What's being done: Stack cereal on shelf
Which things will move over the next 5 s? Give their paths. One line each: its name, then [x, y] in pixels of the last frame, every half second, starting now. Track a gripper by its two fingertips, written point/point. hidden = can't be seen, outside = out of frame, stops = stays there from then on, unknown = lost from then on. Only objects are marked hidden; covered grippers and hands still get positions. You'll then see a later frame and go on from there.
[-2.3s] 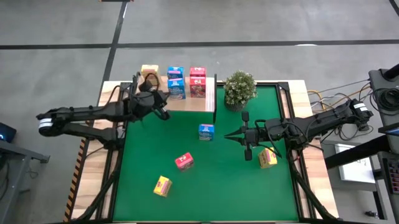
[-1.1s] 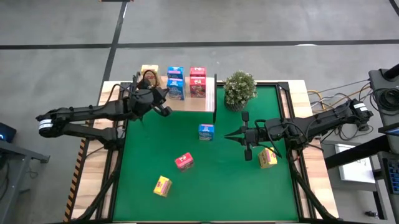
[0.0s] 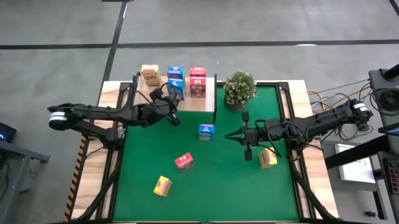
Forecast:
robot's left gripper: [180, 100]/[180, 100] [179, 96]/[179, 96] [180, 95]/[180, 95] [168, 87]/[168, 87] [157, 83]/[157, 83] [163, 97]/[163, 97] [175, 125]/[175, 125] [175, 146]/[175, 146] [181, 157]/[182, 158] [180, 158]/[188, 166] [181, 156]/[188, 166]
robot's right gripper: [224, 137]/[224, 137] [224, 137]/[224, 137] [224, 137]/[224, 137] [224, 136]/[224, 136] [224, 111]/[224, 111] [224, 102]/[225, 102] [224, 104]/[224, 104] [218, 105]/[218, 105] stops

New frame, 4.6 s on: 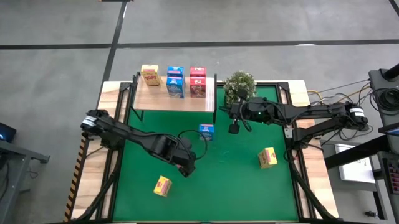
red cereal box: hidden hidden hidden hidden hidden [197, 133] [198, 113] [199, 97] stops
robot's left gripper: [179, 156]/[187, 165] [181, 155]/[188, 165] [181, 157]/[186, 167] [181, 159]/[184, 167] [183, 158]/[185, 166] [189, 141]/[187, 150] [196, 106]/[194, 114] [194, 92]/[194, 100] stops

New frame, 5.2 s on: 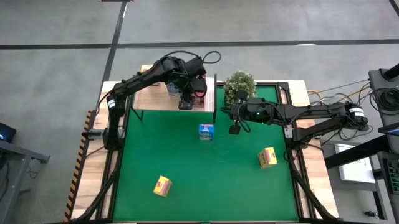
robot's left gripper: [195, 91]/[194, 100] [194, 90]/[192, 100] [191, 87]/[190, 99] [190, 106]/[188, 118] [191, 135]/[188, 148] [181, 158]/[183, 169] [177, 158]/[180, 168] [162, 164]/[170, 171] [161, 183]/[172, 188] [156, 181]/[167, 187] [155, 184]/[165, 190]

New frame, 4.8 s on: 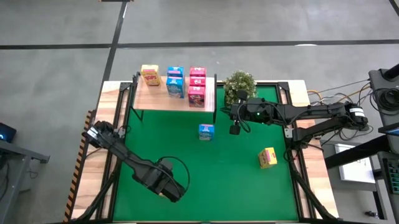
yellow cereal box: [163, 186] [163, 186] [163, 186] hidden hidden hidden [183, 133] [173, 119] [163, 105] [157, 96] hidden
robot's left gripper: [154, 184]/[165, 189] [156, 183]/[166, 189] [158, 181]/[168, 188] [158, 182]/[167, 189] [159, 183]/[165, 188] [165, 170]/[166, 178] [176, 131]/[177, 139] [164, 104]/[166, 112] [152, 95]/[155, 102] [149, 92]/[152, 99] [145, 89]/[149, 95]

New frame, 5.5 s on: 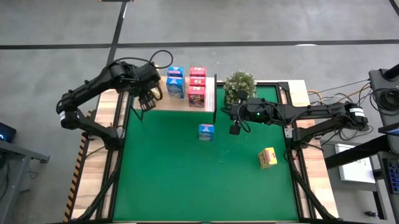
robot's left gripper: [146, 89]/[150, 96] [146, 87]/[150, 96] [146, 82]/[152, 91] [160, 99]/[164, 107] [153, 98]/[155, 103] [148, 95]/[150, 99] [157, 97]/[159, 101] [149, 81]/[153, 92] [146, 80]/[151, 90] [147, 79]/[152, 88] [145, 82]/[150, 92]

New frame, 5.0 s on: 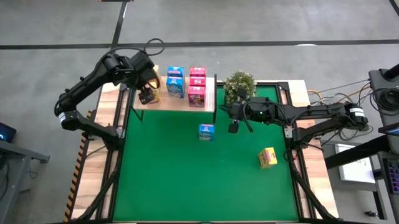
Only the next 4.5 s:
robot's left gripper: [145, 82]/[150, 92] [144, 84]/[147, 93] [144, 83]/[145, 90] [146, 82]/[147, 90] [145, 81]/[146, 89] [145, 80]/[146, 89] [143, 76]/[145, 87] [141, 76]/[144, 86] [162, 84]/[164, 94] [164, 109]/[167, 117]

